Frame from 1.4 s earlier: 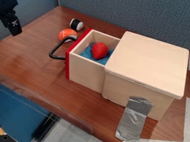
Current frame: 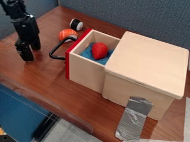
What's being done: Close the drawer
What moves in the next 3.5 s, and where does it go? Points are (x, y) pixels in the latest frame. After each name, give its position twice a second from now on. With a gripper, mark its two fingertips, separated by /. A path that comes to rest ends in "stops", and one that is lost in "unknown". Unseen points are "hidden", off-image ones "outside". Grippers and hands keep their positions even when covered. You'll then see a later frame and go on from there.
wooden drawer with red front and black handle: (90, 60) (90, 60) (90, 60) (98, 63) (113, 69) (124, 73) (129, 76) (128, 75)
black robot gripper: (29, 60)/(37, 49) (38, 63)/(46, 52) (45, 65)/(53, 54) (54, 70)/(62, 58) (66, 74)/(74, 62) (76, 77)/(83, 64) (81, 79)/(88, 66) (69, 52)/(71, 42)

